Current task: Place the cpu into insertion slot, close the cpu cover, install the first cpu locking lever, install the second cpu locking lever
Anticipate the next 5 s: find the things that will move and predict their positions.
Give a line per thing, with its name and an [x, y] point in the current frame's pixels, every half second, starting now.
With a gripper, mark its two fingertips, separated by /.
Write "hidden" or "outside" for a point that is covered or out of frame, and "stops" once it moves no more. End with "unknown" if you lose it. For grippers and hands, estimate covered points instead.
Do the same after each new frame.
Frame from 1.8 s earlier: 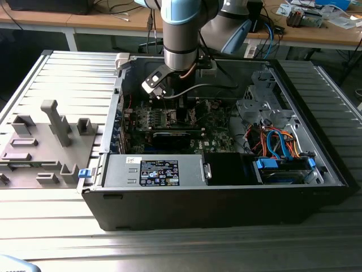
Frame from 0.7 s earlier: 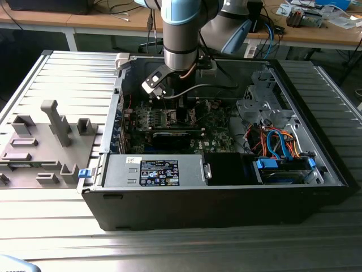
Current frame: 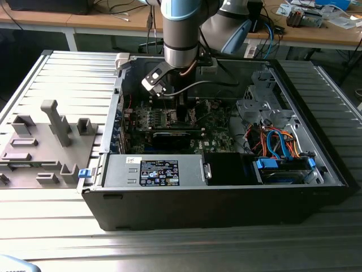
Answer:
gripper: [181, 122]/[181, 110] [183, 119]/[182, 113] [179, 119]/[179, 115] [179, 118]/[178, 115] [179, 116]/[179, 116] [180, 115]/[179, 114] [180, 111]/[180, 111] [180, 109]/[180, 109] [180, 107]/[180, 107] [181, 104]/[181, 104] [181, 101]/[181, 101]

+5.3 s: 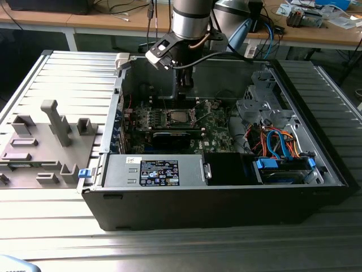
gripper: [181, 100]/[181, 100] [181, 100]/[181, 100] [183, 100]/[183, 100] [185, 100]/[185, 100] [187, 100]/[187, 100] [189, 100]/[189, 100] [191, 100]/[191, 100] [193, 100]/[193, 100] [194, 100]/[194, 100] [196, 100]/[196, 100] [198, 100]/[198, 100]

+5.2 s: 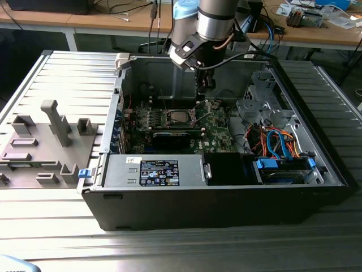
gripper: [199, 100]/[199, 100] [202, 100]/[202, 100] [203, 101]/[203, 100] [205, 101]/[205, 101] [210, 101]/[209, 101] [212, 102]/[212, 102] [213, 103]/[213, 103] [214, 104]/[214, 104] [216, 106]/[216, 105] stops

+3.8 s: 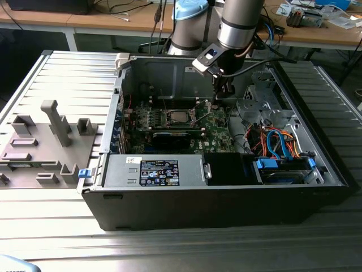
metal CPU socket cover: [201, 112] [200, 111] [199, 111] [198, 110] [198, 110] [196, 110] [196, 110] [195, 109] [194, 109] [192, 110] [191, 110]
gripper: [216, 105]/[216, 104] [216, 107]/[216, 107] [215, 107]/[215, 107] [213, 107]/[213, 107] [210, 107]/[210, 107] [207, 107]/[206, 107] [206, 107]/[206, 107] [204, 107]/[204, 107] [202, 107]/[202, 107] stops

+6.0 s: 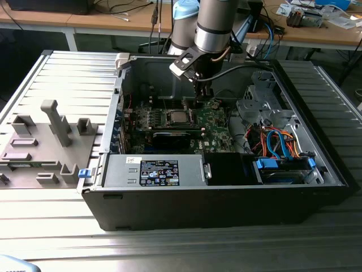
metal CPU socket cover: [187, 110] [182, 114] [179, 116] stops
gripper: [198, 107]/[198, 107] [197, 107]/[197, 107] [196, 107]/[196, 107] [195, 108]/[195, 107] [194, 108]/[194, 108] [193, 108]/[193, 108] [192, 108]/[192, 108] stops

